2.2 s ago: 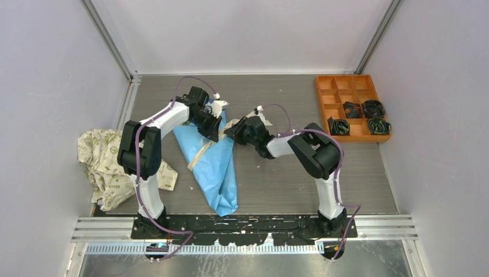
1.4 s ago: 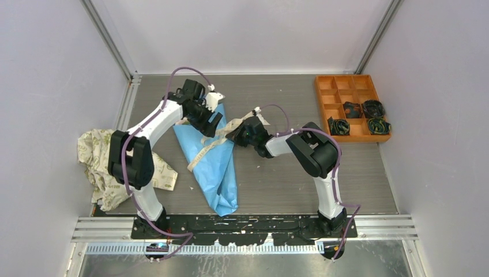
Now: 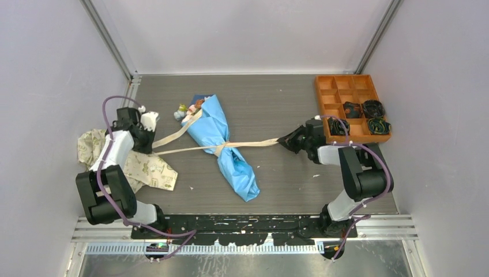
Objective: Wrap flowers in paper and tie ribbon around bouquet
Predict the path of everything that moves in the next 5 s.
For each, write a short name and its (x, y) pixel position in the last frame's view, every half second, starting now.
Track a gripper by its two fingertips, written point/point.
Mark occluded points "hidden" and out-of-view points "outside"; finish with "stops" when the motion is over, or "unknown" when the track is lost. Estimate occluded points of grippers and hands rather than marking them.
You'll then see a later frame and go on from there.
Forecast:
flower bouquet in blue paper: (218, 143) (216, 147) (214, 151) (213, 152) (213, 152) (213, 152) (216, 151) (222, 148) (231, 142) (232, 148) (233, 153)
beige ribbon: (212, 145) (209, 151) (206, 156) (212, 159) (215, 161) (216, 161) (223, 157) (236, 151) (236, 146) (227, 154) (218, 162)
robot's left gripper: (150, 152)/(150, 152) (141, 156)/(142, 156) (157, 141)/(157, 141) (159, 152)/(159, 152) (158, 154)/(159, 154) (155, 156)/(166, 165) (183, 159)/(186, 175) (186, 164)/(186, 164) (155, 159)/(156, 159) (185, 146)/(185, 146) (216, 133)/(217, 133)
robot's right gripper: (278, 140)/(278, 140) (285, 137)/(285, 137) (229, 162)/(230, 162) (270, 161)/(281, 159) (249, 169)/(261, 162) (245, 180)/(254, 172) (240, 183)/(248, 178) (247, 174)/(247, 174) (293, 157)/(293, 157) (265, 176)/(265, 176) (216, 195)/(216, 195)

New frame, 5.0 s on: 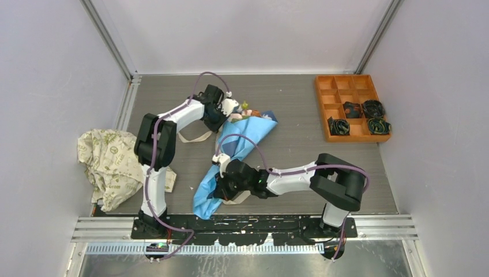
flower bouquet in blue paper: (233, 154) (238, 150) (244, 146) stops
beige ribbon: (218, 163) (235, 158) (253, 153) (249, 153) (245, 154) (242, 154) (242, 156) (244, 157) (246, 157) (249, 158) (253, 158)
robot's left gripper: (218, 131)/(218, 132) (178, 145)/(178, 146) (157, 142)/(157, 142) (195, 129)/(195, 130) (206, 142)/(206, 142) (202, 142)/(202, 142) (188, 155)/(198, 174) (225, 136)/(236, 151) (236, 141)/(236, 141) (238, 144)/(238, 145) (239, 149)/(239, 149)
robot's right gripper: (215, 193)/(215, 193) (265, 163)/(265, 163) (291, 164)/(291, 164) (288, 147)/(301, 150) (224, 150)/(232, 136) (218, 138)/(218, 138) (226, 141)/(226, 141) (229, 140)/(229, 140) (232, 136)/(232, 136) (279, 133)/(291, 136) (293, 172)/(306, 176)

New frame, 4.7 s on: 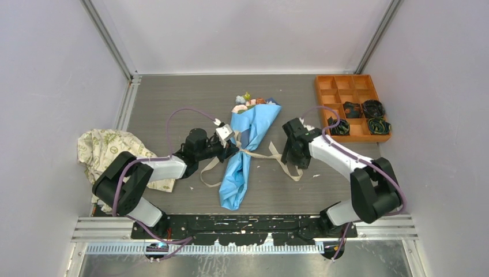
beige ribbon: (251, 158) (255, 158) (256, 157) (232, 148) (226, 154) (225, 161) (223, 165) (218, 166) (214, 165) (218, 164) (229, 167)
robot's left gripper: (238, 148)/(239, 148) (239, 149)/(240, 149) (240, 150)/(240, 150) (239, 156)/(239, 157) (238, 158)/(238, 158) (238, 157)/(238, 157) (237, 157)/(238, 157) (200, 117)/(215, 133) (181, 160)/(198, 167) (196, 150)/(196, 151) (264, 176)/(264, 176)
robot's right gripper: (286, 163)/(299, 167) (296, 170)/(309, 175) (301, 174)/(301, 174) (233, 87)/(233, 87) (206, 121)/(218, 116) (233, 151)/(244, 141) (238, 149)/(238, 149) (240, 147)/(240, 147) (237, 148)/(237, 148) (233, 139)/(233, 139) (233, 140)/(233, 140)

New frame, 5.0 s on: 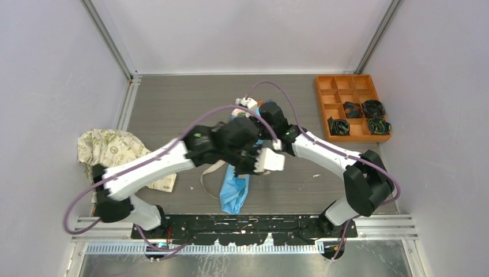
beige ribbon: (228, 167) (247, 175) stops
robot's left gripper: (260, 173)/(260, 174) (276, 162)/(267, 188) (208, 144)/(211, 153) (225, 140)/(225, 148) (231, 144)/(231, 146) (230, 148)/(230, 148) (230, 137)/(231, 148) (235, 142)/(235, 153) (238, 141)/(238, 149) (240, 143)/(240, 150) (238, 144)/(238, 144)
robot's right gripper: (232, 140)/(232, 140) (237, 141)/(237, 141) (230, 141)/(230, 141) (231, 149)/(231, 149) (230, 150)/(230, 150) (231, 149)/(231, 149) (230, 148)/(230, 148) (230, 146)/(230, 146) (231, 145)/(231, 145) (232, 142)/(232, 142) (235, 146)/(237, 135)

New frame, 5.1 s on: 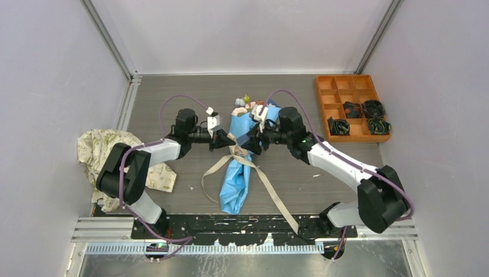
flower bouquet in blue paper: (243, 151) (243, 150) (242, 150) (242, 151) (242, 154) (251, 155) (258, 155) stops
beige ribbon: (247, 171) (246, 171) (246, 172) (248, 178) (248, 180) (256, 182) (261, 182) (258, 180) stops
robot's left gripper: (236, 142)/(236, 143) (233, 147)/(233, 148) (233, 149)/(232, 150) (221, 176)/(221, 177) (211, 192)/(206, 198) (241, 186)/(235, 193) (235, 181)/(218, 197) (241, 155)/(239, 166) (253, 157)/(254, 159) (255, 155)/(255, 156) (256, 153)/(256, 154)
robot's right gripper: (241, 146)/(246, 135) (244, 160)/(249, 156) (243, 163)/(244, 162) (245, 164)/(245, 164) (242, 167)/(242, 167) (252, 166)/(252, 166) (257, 170)/(257, 170) (257, 171)/(257, 171) (257, 171)/(257, 171) (256, 166)/(256, 166) (253, 157)/(253, 157)

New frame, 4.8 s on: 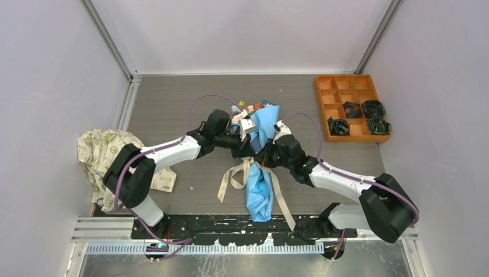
flower bouquet in blue paper: (258, 155) (256, 149) (255, 145) (255, 145) (255, 145) (255, 142) (254, 135) (253, 132) (251, 128) (250, 125) (249, 123)
beige ribbon: (258, 178) (255, 174) (252, 170) (249, 166) (248, 165) (247, 161) (247, 156) (246, 154) (246, 149) stops
robot's left gripper: (256, 154)/(256, 154) (254, 153)/(254, 154) (241, 151)/(241, 160) (243, 141)/(244, 147) (246, 141)/(246, 141) (247, 142)/(247, 143) (246, 145)/(246, 146) (249, 146)/(249, 147) (247, 128)/(247, 128) (246, 130)/(246, 132) (239, 128)/(237, 141)
robot's right gripper: (254, 158)/(254, 158) (250, 152)/(250, 152) (248, 149)/(248, 149) (248, 149)/(248, 149) (251, 150)/(251, 150) (246, 143)/(246, 143) (246, 138)/(246, 138) (245, 137)/(245, 137) (243, 125)/(243, 125) stops

